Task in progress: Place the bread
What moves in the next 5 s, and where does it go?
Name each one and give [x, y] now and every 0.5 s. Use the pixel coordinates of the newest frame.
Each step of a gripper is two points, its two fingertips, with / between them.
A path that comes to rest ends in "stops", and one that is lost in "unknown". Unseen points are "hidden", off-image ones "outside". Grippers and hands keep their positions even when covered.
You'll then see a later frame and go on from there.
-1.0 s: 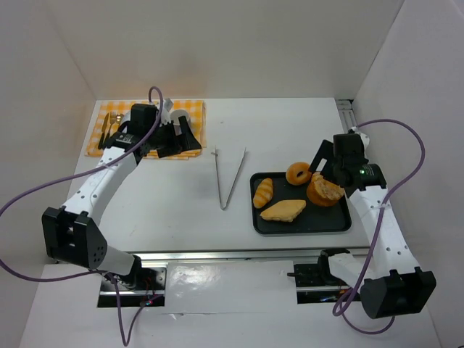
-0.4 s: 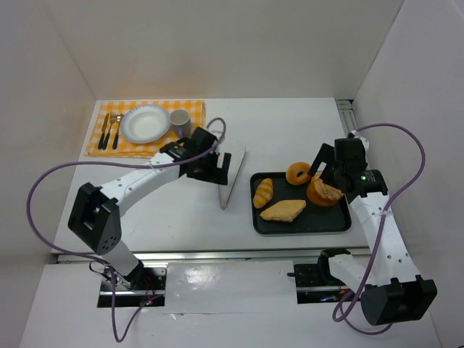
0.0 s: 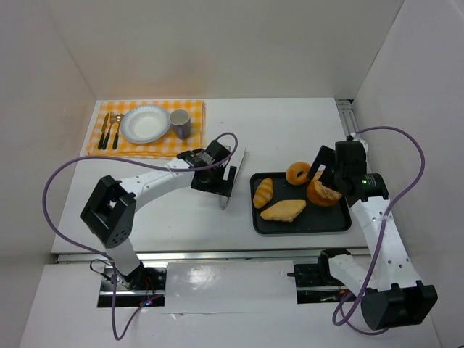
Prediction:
metal tongs: [228, 178] [228, 178] [227, 175] [228, 158] [244, 178] [247, 190] [243, 184] [221, 149] [131, 119] [139, 126] [135, 100]
striped bread roll: [263, 193] [263, 193] [263, 193] [263, 193] [263, 193] [263, 193] [258, 182] [236, 142] [135, 109] [145, 124] [144, 124]
robot's left gripper: [206, 190]/[228, 195] [215, 193]/[237, 196] [224, 177]/[232, 178] [227, 156]/[230, 157] [231, 179]/[244, 186] [239, 189]/[253, 198] [244, 196]/[253, 202] [226, 160]/[235, 164] [128, 124]/[136, 119] [134, 134]/[145, 127] [129, 108]/[141, 101]

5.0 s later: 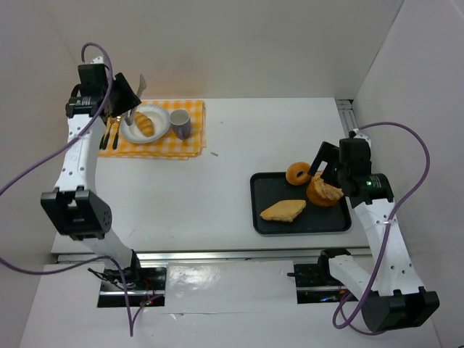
metal tongs: [135, 99] [239, 153] [267, 173] [251, 155] [208, 120] [143, 116] [140, 129] [130, 112] [197, 126] [219, 174] [231, 182]
ring-shaped bagel: [299, 173] [299, 173] [299, 173] [279, 152] [238, 107] [161, 101] [152, 118] [152, 119] hidden [152, 119] [152, 119]
robot's left gripper: [129, 108]/[141, 101] [232, 159]/[242, 160] [261, 178]/[272, 181] [268, 176]/[274, 178] [234, 143]/[239, 144] [142, 121]/[147, 118] [138, 134]/[143, 130] [127, 120]/[136, 113] [186, 124]/[196, 123] [209, 175]/[227, 178] [207, 147]/[229, 150]
robot's right gripper: [311, 168]/[336, 179] [318, 162]/[344, 174] [324, 162]/[350, 175] [323, 162]/[350, 175] [324, 162]/[350, 175] [323, 162]/[349, 175] [321, 162]/[347, 175] [320, 162]/[346, 174] [319, 161]/[346, 174] [321, 163]/[347, 175] [316, 167]/[342, 178]

